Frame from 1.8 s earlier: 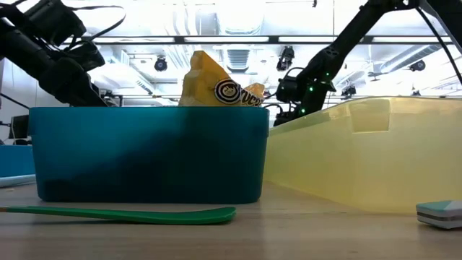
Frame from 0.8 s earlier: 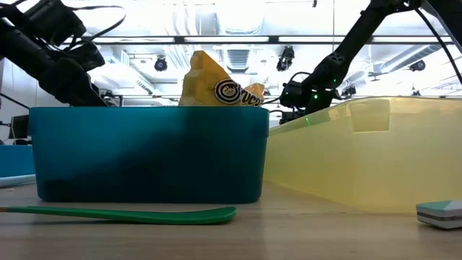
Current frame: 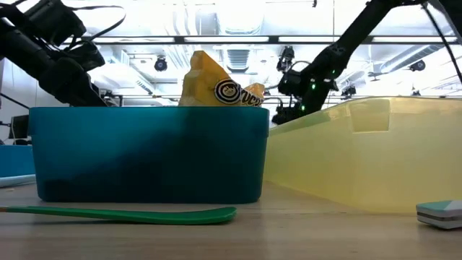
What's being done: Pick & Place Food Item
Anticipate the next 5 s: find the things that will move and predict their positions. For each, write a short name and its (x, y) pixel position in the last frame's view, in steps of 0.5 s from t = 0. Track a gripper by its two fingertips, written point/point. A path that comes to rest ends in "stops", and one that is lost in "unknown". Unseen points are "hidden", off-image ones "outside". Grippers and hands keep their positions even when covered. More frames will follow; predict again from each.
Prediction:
robot's right gripper: (287, 154)/(288, 155) (284, 114)/(285, 115) (307, 106)/(308, 106) (324, 116)/(325, 116) (340, 134)/(341, 134) (354, 168)/(355, 169) (347, 168)/(361, 172) (342, 133)/(356, 138) (384, 82)/(389, 85) (436, 100)/(438, 100) (445, 145)/(446, 144)

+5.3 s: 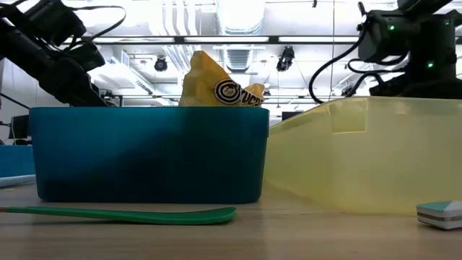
robot's right gripper: (432, 152)/(433, 151) (435, 172)/(436, 170) (440, 177)/(441, 176) (439, 177)/(439, 176) (439, 177)/(439, 177) (420, 167)/(421, 167) (388, 138)/(388, 138) (354, 92)/(354, 92) (343, 91)/(344, 92) (365, 140)/(366, 140) (372, 164)/(374, 165)

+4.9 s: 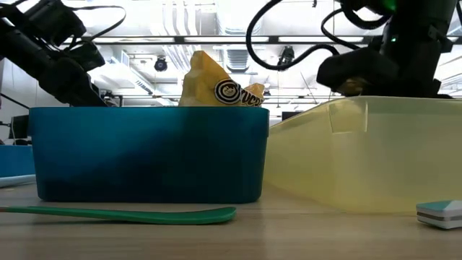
robot's right gripper: (372, 163)/(373, 163) (369, 163)/(377, 165) (367, 162)/(378, 164) (330, 103)/(338, 108) (295, 48)/(300, 54) (256, 36)/(262, 42) (250, 57)/(256, 61) (253, 38)/(259, 44) (267, 11)/(270, 19) (257, 28)/(260, 35) (223, 60)/(227, 64)

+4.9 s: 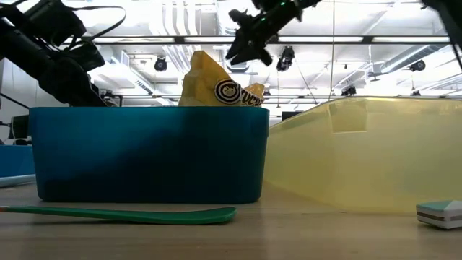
robot's left gripper: (117, 118)/(112, 115) (117, 118)/(112, 115) (117, 118)/(112, 115) (117, 118)/(112, 115) (117, 118)/(112, 115) (117, 118)/(112, 115) (117, 118)/(115, 116) (123, 108)/(135, 81) (126, 99)/(136, 72) (130, 92)/(139, 62) (140, 84)/(156, 60)
robot's right gripper: (227, 57)/(231, 62) (226, 60)/(230, 64) (251, 49)/(254, 54) (283, 50)/(286, 54) (293, 43)/(295, 46) (289, 51)/(292, 56) (283, 71)/(286, 76) (277, 105)/(281, 109) (275, 130)/(278, 135) stops

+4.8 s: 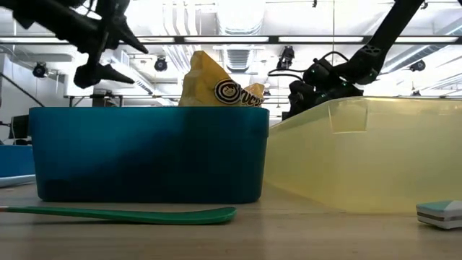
small dark shiny item: hidden hidden hidden hidden hidden hidden hidden hidden hidden (178, 76) (201, 50)
robot's left gripper: (135, 82)/(148, 53) (145, 100)/(167, 81) (147, 126)/(172, 112) (153, 151)/(177, 143) (164, 161)/(189, 155) (163, 170)/(188, 164) (158, 169)/(167, 168) (163, 168)/(164, 168) (165, 156)/(167, 156) (177, 89)/(178, 88) (203, 44)/(205, 42)

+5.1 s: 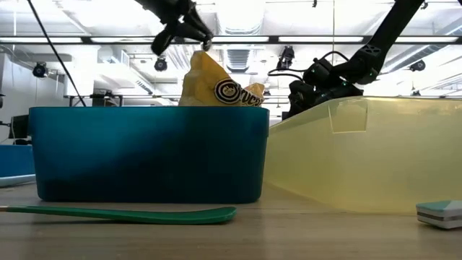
small dark shiny item: (207, 43) (260, 42) (313, 41) hidden hidden hidden hidden hidden hidden hidden hidden
robot's left gripper: (210, 41)/(211, 39) (258, 44)/(260, 41) (303, 50)/(306, 46) (323, 93)/(326, 90) (310, 126)/(314, 123) (301, 135)/(316, 125) (300, 113)/(322, 96) (260, 73)/(279, 59) (169, 52)/(188, 46) (114, 53)/(133, 52) (73, 103)/(97, 103)

